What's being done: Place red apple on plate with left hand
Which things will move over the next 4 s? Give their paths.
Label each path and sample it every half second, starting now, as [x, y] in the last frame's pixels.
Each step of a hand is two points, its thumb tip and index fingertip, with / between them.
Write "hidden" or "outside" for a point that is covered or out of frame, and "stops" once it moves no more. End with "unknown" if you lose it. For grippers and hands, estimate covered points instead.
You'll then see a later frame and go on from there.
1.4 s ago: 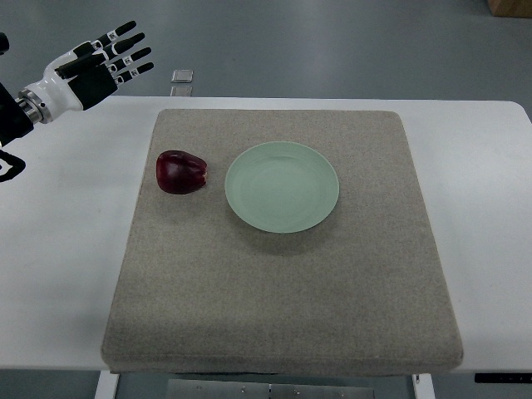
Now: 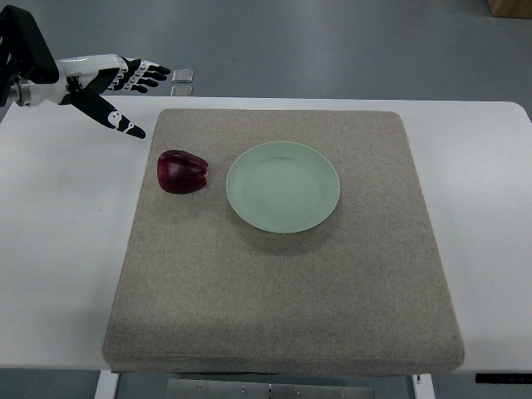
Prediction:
red apple: [182, 172] [182, 172] [182, 172] [190, 149] [217, 146] [253, 165] [280, 178] stops
black and white robot hand: [145, 136]/[170, 72] [163, 180]/[193, 121] [174, 196]/[204, 151] [187, 172]/[214, 135] [213, 168]/[243, 126] [245, 185]/[280, 133] [271, 178]/[306, 115] [244, 100]/[250, 39] [189, 46]/[181, 18]

